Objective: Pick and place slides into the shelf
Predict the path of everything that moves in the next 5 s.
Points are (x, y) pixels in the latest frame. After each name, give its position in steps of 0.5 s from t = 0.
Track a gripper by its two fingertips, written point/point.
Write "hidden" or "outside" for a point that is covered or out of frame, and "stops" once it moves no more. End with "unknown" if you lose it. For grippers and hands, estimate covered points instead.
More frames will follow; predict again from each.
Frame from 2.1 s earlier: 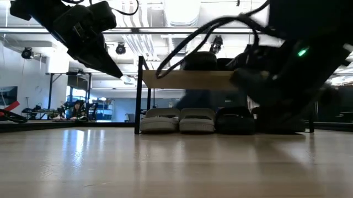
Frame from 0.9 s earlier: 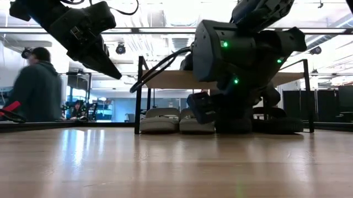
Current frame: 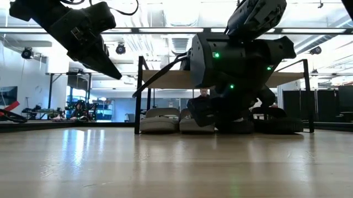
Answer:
dark slide sandal with ribbed sole: hidden hidden hidden (244, 62) (244, 62) (244, 62) (245, 61) (247, 61) (248, 60) (249, 58) (250, 58)
robot's left gripper: (122, 75)/(122, 75) (122, 75)/(122, 75) (134, 61)/(134, 61) (142, 43)/(142, 43) (166, 52)/(166, 52) (186, 72)/(186, 72) (197, 63)/(197, 63) (196, 65)/(196, 65) (195, 67)/(195, 67) stops
robot's right gripper: (220, 126)/(220, 126) (225, 102)/(225, 102) (242, 22)/(242, 22) (247, 47)/(247, 47) (224, 80)/(224, 80) (232, 106)/(232, 106) (221, 109)/(221, 109) (231, 110)/(231, 110) (235, 113)/(235, 113) (226, 124)/(226, 124) (222, 115)/(222, 115)

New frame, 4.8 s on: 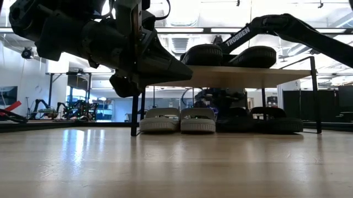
robot's left gripper: (194, 69)/(194, 69) (194, 70)/(194, 70) (194, 70)/(194, 70) (194, 69)/(194, 69) (196, 75)/(196, 75) (216, 72)/(216, 72) (185, 96)/(185, 96) (159, 122)/(159, 122) (149, 111)/(149, 111) (129, 112)/(129, 112) (198, 91)/(198, 91)
robot's right gripper: (224, 118)/(224, 118) (225, 121)/(226, 121) (231, 122)/(231, 122) (228, 116)/(228, 116) (220, 61)/(220, 61) (239, 16)/(239, 16) (253, 12)/(253, 12) (269, 28)/(269, 28) (275, 38)/(275, 38) (275, 37)/(275, 37) (279, 37)/(279, 37)

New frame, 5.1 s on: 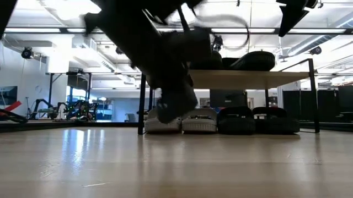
wooden shelf with black frame: (228, 91) (228, 91) (229, 91) (229, 91) (229, 91) (229, 91) (229, 91) (229, 91) (227, 91) (224, 91) (221, 91)
dark slide sandal with ribbed sole: (202, 61) (202, 61) (203, 61) (203, 62) (203, 62) (203, 62) (203, 62) (203, 62) (201, 62) (197, 61) (194, 61)
dark slide sandal with ribbed sole: (250, 62) (250, 62) (250, 62) (250, 62) (250, 62) (250, 62) (250, 62) (250, 62) (248, 62) (243, 61) (240, 61)
robot's left gripper: (197, 99)/(197, 99) (226, 90)/(226, 90) (228, 90)/(228, 90) (194, 30)/(194, 30) outside outside (109, 16)/(109, 16) (90, 32)/(90, 32) (85, 37)/(85, 37) (88, 46)/(88, 46) (93, 43)/(93, 43)
robot's right gripper: (280, 37)/(280, 37) (281, 36)/(281, 36) (281, 35)/(281, 35) (261, 13)/(261, 13) outside outside outside (294, 1)/(294, 1) (283, 21)/(283, 21) (294, 9)/(294, 9) outside

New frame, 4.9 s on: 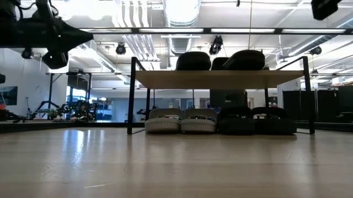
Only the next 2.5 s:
robot's left gripper: (92, 42)/(92, 42) (93, 42)/(93, 42) (94, 51)/(94, 51) (95, 57)/(95, 57) stops
robot's right gripper: outside outside (303, 36)/(303, 36) (300, 41)/(300, 41) stops

